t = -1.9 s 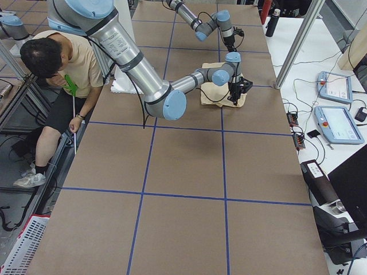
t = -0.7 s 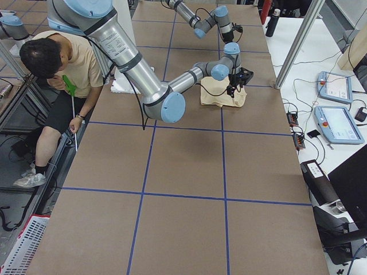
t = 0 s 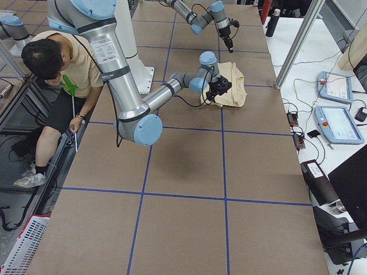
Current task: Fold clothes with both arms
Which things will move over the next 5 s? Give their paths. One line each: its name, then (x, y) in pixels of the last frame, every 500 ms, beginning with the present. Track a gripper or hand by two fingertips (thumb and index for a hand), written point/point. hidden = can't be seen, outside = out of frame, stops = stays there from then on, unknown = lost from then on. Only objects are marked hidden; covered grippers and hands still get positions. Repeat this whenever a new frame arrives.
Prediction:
pale yellow garment: (223, 85) (223, 85) (223, 85) (223, 85) (223, 85) (223, 85) (216, 86) (208, 88) (199, 89) (191, 91) (184, 92)
robot's left gripper: (231, 53)/(232, 54) (231, 52)/(232, 53) (230, 52)/(232, 53) (230, 52)/(231, 53) (230, 52)/(231, 53) (230, 52)/(231, 53) (230, 52)/(231, 53) (231, 52)/(232, 53) (230, 51)/(231, 51) (222, 50)/(223, 50) (207, 53)/(208, 53)
robot's right gripper: (226, 92)/(215, 101) (217, 95)/(207, 104) (212, 96)/(202, 104) (212, 96)/(201, 104) (211, 97)/(201, 106) (209, 99)/(201, 105) (205, 101)/(205, 101) (190, 92)/(190, 92) (158, 86)/(158, 86) (146, 86)/(140, 89) (170, 79)/(158, 86)

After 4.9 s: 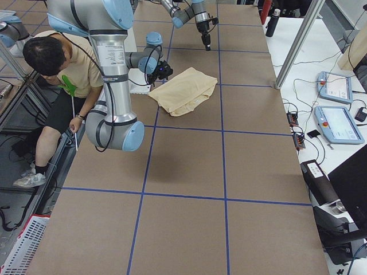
pale yellow garment: (184, 92) (184, 92) (184, 92) (184, 92) (184, 92) (184, 92) (184, 92) (184, 92) (192, 86) (201, 80) (207, 77)
hand on the left: (54, 77)/(50, 75) (54, 77)/(50, 75) (54, 77)/(50, 75) (55, 77)/(52, 75) (56, 76)/(53, 74) (57, 76)/(54, 74) (57, 76)/(55, 74) (58, 76)/(55, 74) (59, 82)/(59, 81) (61, 88)/(63, 89) (63, 89)/(67, 91)
robot's left gripper: (208, 52)/(210, 52) (197, 62)/(199, 64) (193, 66)/(194, 68) (193, 67)/(194, 69) (193, 67)/(194, 69) (193, 68)/(194, 70) (193, 68)/(194, 70) (193, 69)/(193, 69) (207, 61)/(207, 61) (229, 59)/(229, 59) (237, 52)/(237, 53)
robot's right gripper: (166, 80)/(154, 86) (192, 76)/(180, 84) (199, 78)/(187, 86) (199, 80)/(187, 88) (200, 81)/(188, 88) (200, 81)/(188, 89) (200, 82)/(188, 89) (200, 83)/(188, 90) (200, 83)/(188, 90) (200, 84)/(188, 91) (200, 80)/(189, 89)

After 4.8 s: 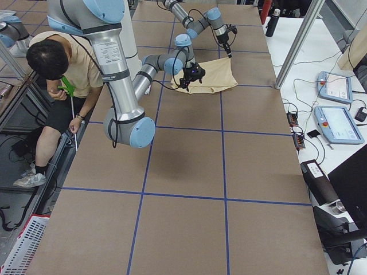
hand on the left: (61, 91)/(65, 93) (66, 86)/(70, 87) (71, 81)/(76, 82) (76, 76)/(81, 76) (74, 78)/(80, 80) (73, 79)/(79, 85) (70, 82)/(75, 87) (67, 84)/(71, 88) (69, 85)/(73, 89) (74, 84)/(78, 89) (76, 85)/(80, 89)
robot's left gripper: (235, 54)/(235, 54) (235, 51)/(236, 52) (225, 43)/(225, 45) (219, 38)/(219, 40) stops
robot's right gripper: (201, 83)/(189, 91) (196, 76)/(186, 85) (188, 70)/(181, 80) (181, 73)/(182, 81) (179, 75)/(181, 79) (178, 76)/(179, 79) (180, 79)/(180, 79) (177, 85)/(177, 85) (177, 86)/(178, 86) (183, 78)/(182, 84) (187, 78)/(180, 87)

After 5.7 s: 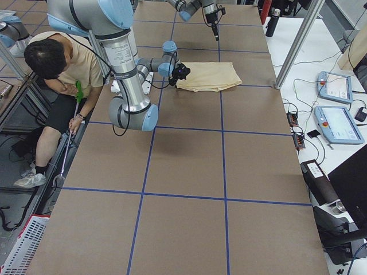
hand on the left: (74, 86)/(78, 92) (74, 87)/(77, 92) (73, 89)/(77, 93) (72, 92)/(74, 96) (71, 95)/(72, 100) (70, 98)/(69, 103) (69, 98)/(68, 103) (68, 98)/(67, 103) (69, 96)/(70, 100) (71, 95)/(73, 98) (73, 93)/(75, 96)
robot's left gripper: (218, 40)/(218, 41) (218, 40)/(218, 41) (218, 40)/(218, 41) (218, 40)/(218, 41) (209, 46)/(211, 46) (187, 56)/(190, 56) (178, 61)/(182, 62) (175, 63)/(178, 64) (174, 64)/(177, 65) stops
robot's right gripper: (185, 80)/(176, 88) (184, 82)/(177, 87) (182, 84)/(180, 86) (181, 83)/(181, 84) stops

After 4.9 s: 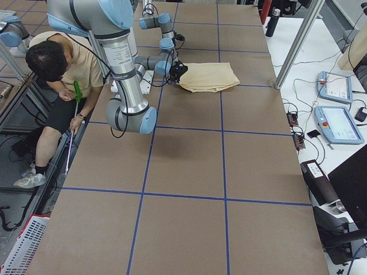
hand on the left: (72, 93)/(75, 96) (74, 92)/(77, 95) (76, 90)/(79, 94) (77, 88)/(80, 93) (76, 87)/(80, 93) (74, 88)/(78, 94) (73, 90)/(77, 95) (71, 99)/(73, 104) (69, 107)/(69, 113) outside outside
robot's left gripper: (176, 65)/(176, 65) (172, 60)/(172, 60) (173, 47)/(173, 47) (194, 44)/(194, 44) (208, 52)/(208, 52) (223, 56)/(223, 56) (224, 54)/(229, 55) (228, 38)/(230, 41) outside/(227, 5) outside outside
robot's right gripper: (179, 82)/(178, 82) (174, 80)/(173, 80) (173, 72)/(172, 72) (194, 71)/(193, 72) (208, 76)/(207, 76) (223, 81)/(220, 84) (239, 75)/(233, 84) (250, 96)/(245, 107) (257, 146)/(257, 164) (244, 178)/(247, 201) (228, 163)/(230, 184)

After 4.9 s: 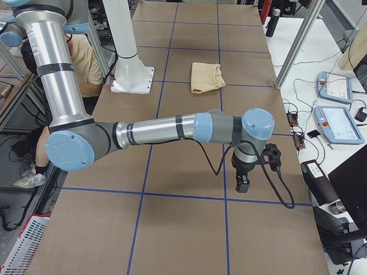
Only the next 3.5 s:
robot's right gripper: (231, 164)/(233, 185) (213, 157)/(213, 176) (205, 159)/(205, 178) (201, 165)/(201, 184) stops

